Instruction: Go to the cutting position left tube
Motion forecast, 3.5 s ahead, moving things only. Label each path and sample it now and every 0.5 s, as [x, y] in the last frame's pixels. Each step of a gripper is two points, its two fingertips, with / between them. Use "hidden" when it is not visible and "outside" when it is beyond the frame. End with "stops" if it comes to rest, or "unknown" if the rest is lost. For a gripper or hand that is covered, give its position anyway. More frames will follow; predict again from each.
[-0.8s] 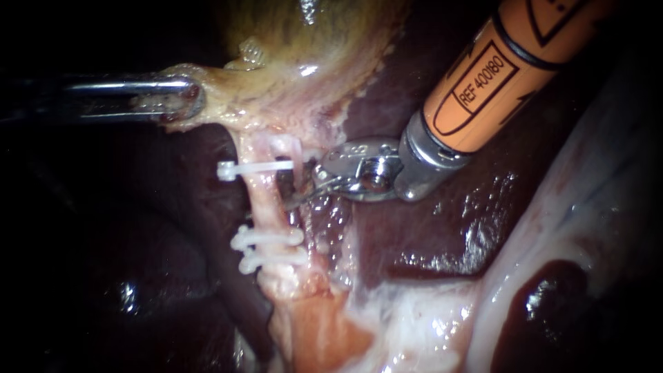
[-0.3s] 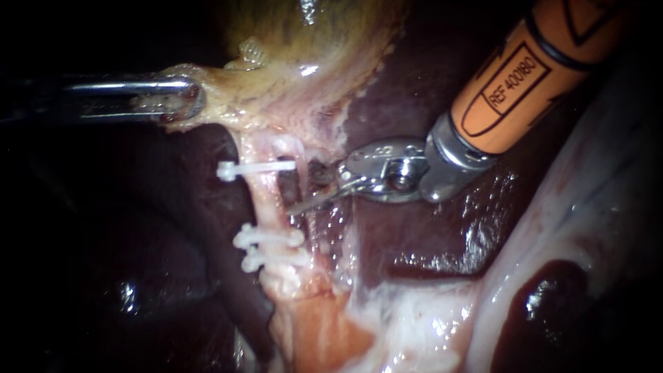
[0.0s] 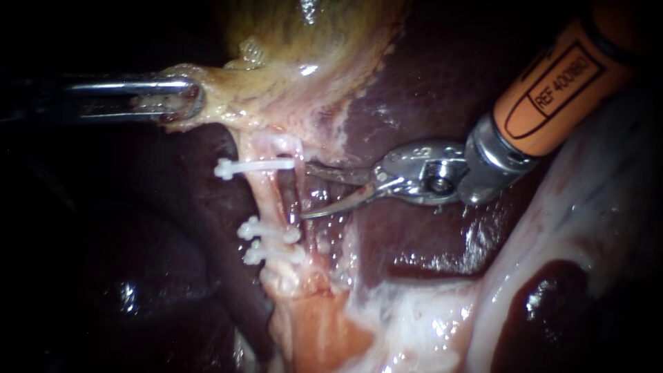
pink duct with white clips: [267, 207] [267, 207] [267, 207] [267, 207] [265, 206] [261, 208] [256, 213] [255, 216]
right gripper: [301, 217]/[306, 167] [316, 225]/[313, 170] [298, 229]/[297, 177] [275, 233]/[276, 183] [233, 235]/[237, 188] [204, 244]/[207, 198] [197, 259]/[193, 210] [194, 265]/[186, 214]

